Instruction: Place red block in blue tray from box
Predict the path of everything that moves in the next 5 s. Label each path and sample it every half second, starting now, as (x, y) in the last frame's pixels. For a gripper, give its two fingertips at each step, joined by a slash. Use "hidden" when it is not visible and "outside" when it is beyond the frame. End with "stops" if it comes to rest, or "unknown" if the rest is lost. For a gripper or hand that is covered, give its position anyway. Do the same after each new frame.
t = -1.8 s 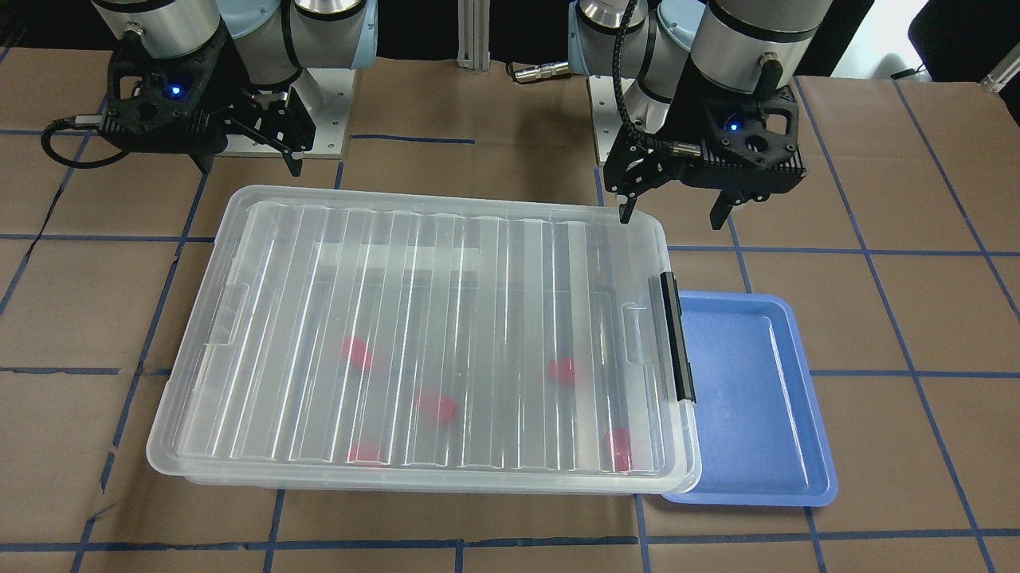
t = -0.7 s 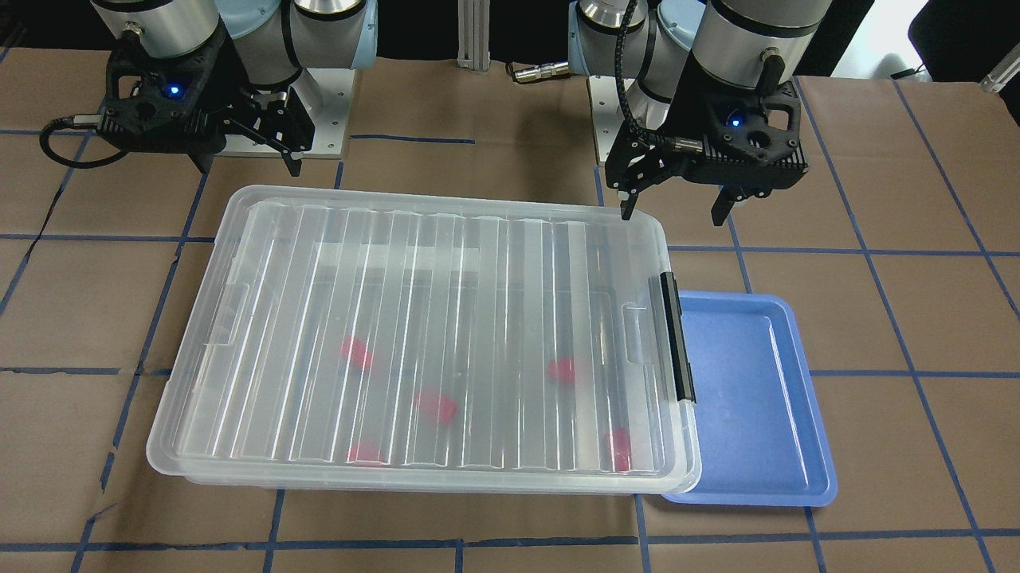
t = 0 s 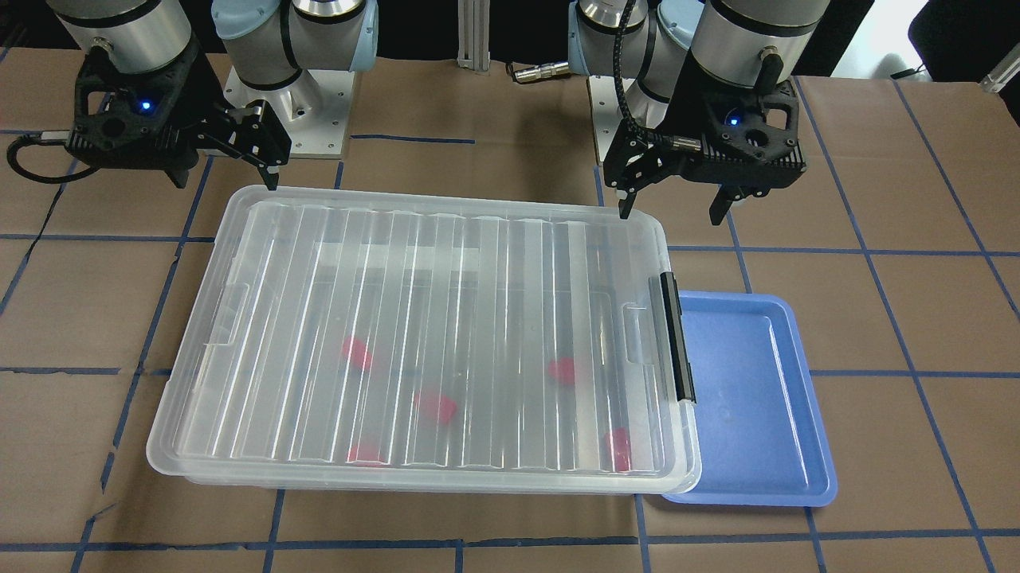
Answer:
clear ribbed plastic lid: (435, 331) (435, 331) (435, 331) (435, 331) (435, 331) (424, 331) (412, 331) (379, 331) (347, 331) (323, 330) (299, 328)
robot's left gripper: (709, 220)/(626, 215) (709, 220)/(626, 214) (708, 220)/(625, 214) (707, 219)/(625, 213) (707, 219)/(625, 213) (708, 219)/(625, 213) (707, 219)/(625, 213) (708, 219)/(625, 213) (707, 227)/(624, 212) (695, 248)/(620, 216) (683, 261)/(623, 212)
robot's right gripper: (267, 186)/(185, 183) (203, 237)/(121, 237) (205, 270)/(130, 270) (220, 273)/(149, 273) (223, 273)/(153, 274) (222, 278)/(152, 281) (199, 281)/(128, 285) (168, 280)/(96, 284) (134, 283)/(60, 285) (108, 282)/(34, 281) (85, 280)/(10, 279)

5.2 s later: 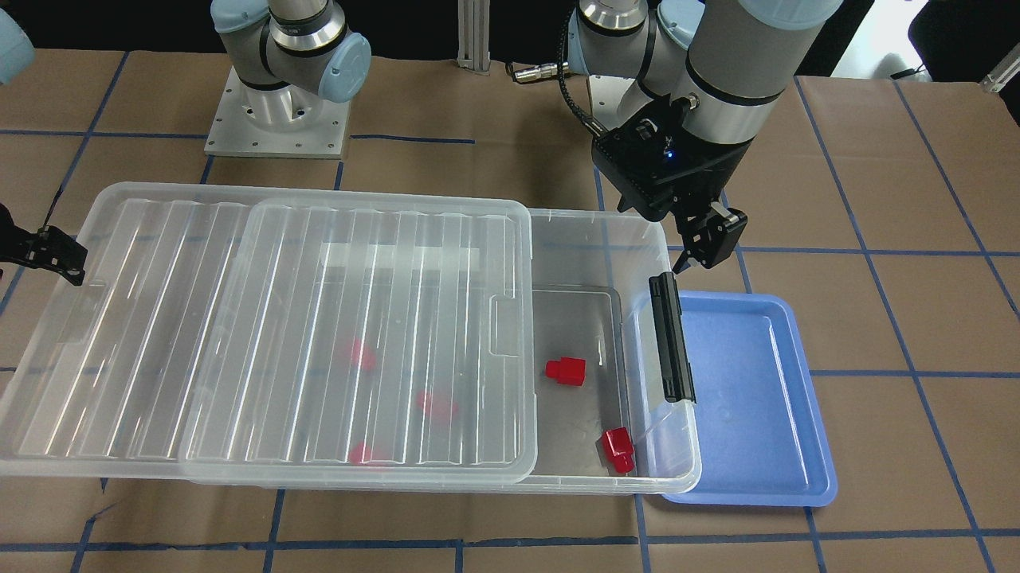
clear ribbed plastic lid: (288, 328) (265, 328) (249, 328) stops
red block: (564, 371) (564, 371) (564, 371) (564, 371) (564, 371) (564, 371) (566, 368) (570, 357) (575, 346) (649, 328) (727, 309)
robot's left gripper: (678, 266)/(627, 211) (658, 282)/(629, 219) (623, 307)/(613, 243) (602, 343)/(600, 284) (588, 380)/(589, 322) (574, 403)/(576, 350) (572, 404)/(574, 359) (575, 388)/(576, 367) (587, 364)/(587, 342) (636, 327)/(634, 304) (737, 322)/(733, 299)
robot's right gripper: (77, 279)/(2, 278) (49, 280)/outside (28, 277)/outside (8, 261)/outside (48, 233)/outside (162, 218)/(78, 206) (262, 212)/(179, 205) (268, 214)/(184, 209) (272, 209)/(188, 204) (273, 211)/(190, 206) (229, 227)/(144, 222)

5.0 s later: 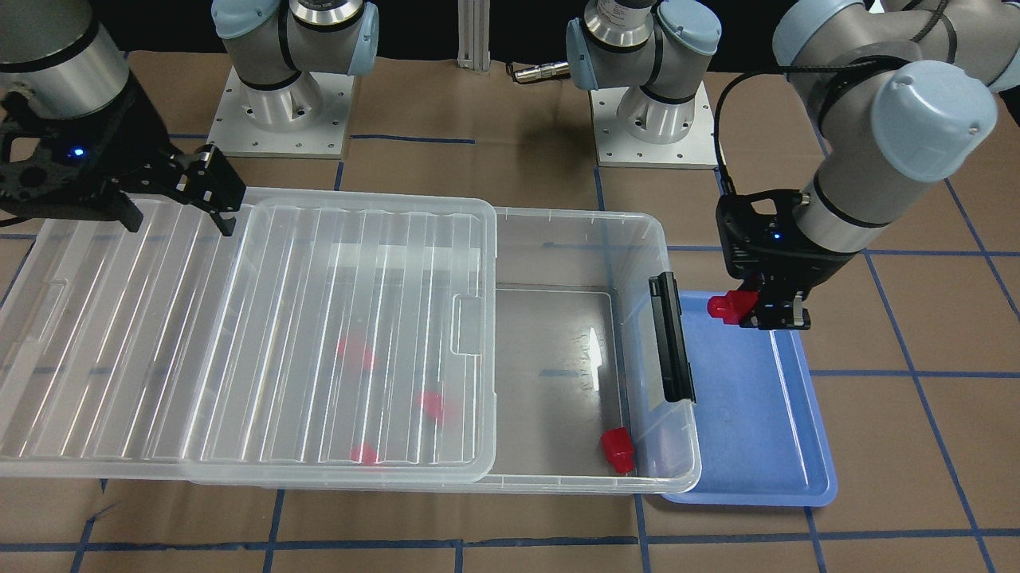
clear ribbed plastic lid: (249, 328) (249, 328) (249, 328) (249, 328) (249, 328) (256, 328) (263, 328) (278, 329) (297, 329) (316, 329) (341, 330)
red block: (733, 307) (749, 334) (740, 366) (729, 373) (718, 380) stops
robot's left gripper: (744, 323)/(739, 300) (763, 352)/(759, 329) (749, 377)/(747, 355) (741, 387)/(738, 365) (726, 391)/(724, 371) (734, 402)/(727, 357) (752, 375)/(743, 317) (781, 310)/(767, 245) (767, 283)/(731, 220) (698, 262)/(637, 215) (714, 235)/(632, 211)
robot's right gripper: (218, 229)/(133, 224) (59, 242)/outside outside outside outside (14, 281)/outside (24, 278)/outside (42, 281)/outside (65, 280)/outside (87, 281)/(17, 277) (114, 281)/(44, 278)

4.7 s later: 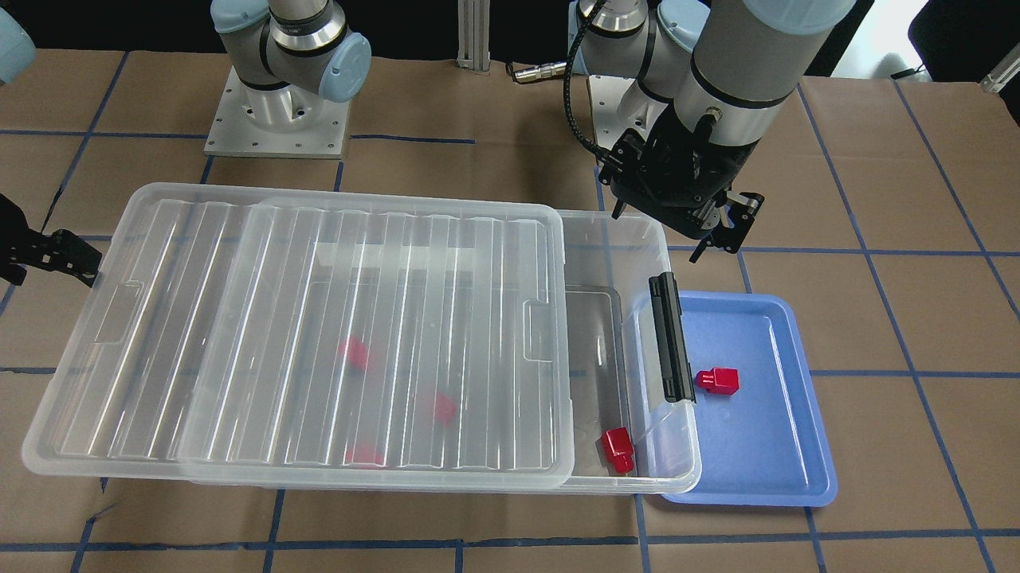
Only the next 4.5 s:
clear ribbed plastic lid: (324, 329) (354, 330) (384, 331) (412, 331) (434, 331) stops
robot's left gripper: (693, 253)/(623, 215) (728, 228)/(643, 210) (729, 214)/(646, 205) stops
robot's right gripper: (96, 281)/(26, 278) (126, 280)/(58, 277) (160, 280)/(94, 278) (185, 280)/(120, 279) (203, 280)/(138, 281) (192, 280)/(124, 282) (180, 254)/(104, 252) (246, 197)/(163, 189) (290, 178)/(206, 167) (295, 181)/(212, 172)

